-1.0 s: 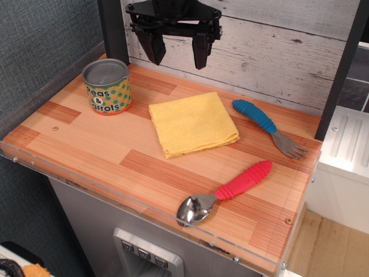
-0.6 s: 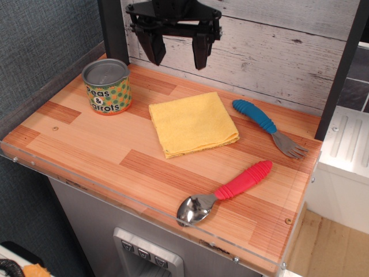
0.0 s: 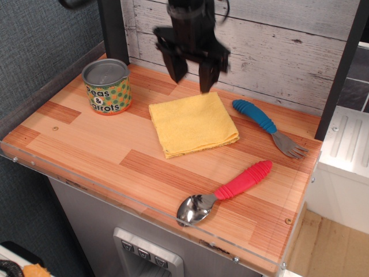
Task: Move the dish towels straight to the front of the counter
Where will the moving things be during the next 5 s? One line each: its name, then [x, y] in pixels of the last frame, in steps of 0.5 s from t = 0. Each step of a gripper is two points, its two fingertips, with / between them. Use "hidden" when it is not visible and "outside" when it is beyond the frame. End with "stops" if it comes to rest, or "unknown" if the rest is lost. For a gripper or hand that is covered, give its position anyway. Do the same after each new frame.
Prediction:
folded yellow towel: [193, 123] [193, 123] [193, 123] [192, 123] [183, 126] [161, 135] [141, 138] [123, 144] [110, 149] [102, 146] [100, 146]
black robot gripper: [178, 83]/[205, 93] [187, 101]/[203, 108] [197, 119]/[201, 124] [195, 119]/[200, 125] [190, 122]/[193, 128] [168, 131]/[171, 136] [150, 134]/[152, 140] [134, 141]/[135, 147] [121, 146]/[121, 152] [112, 144]/[112, 150] [110, 143]/[110, 149]

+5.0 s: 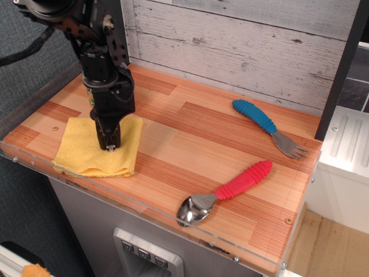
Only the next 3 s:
black robot gripper: [110, 143]/[110, 149] [102, 131]/[104, 139] [92, 109]/[105, 130] [103, 97]/[127, 116] [118, 89]/[153, 103] [90, 79]/[131, 86] [68, 58]/[111, 62]

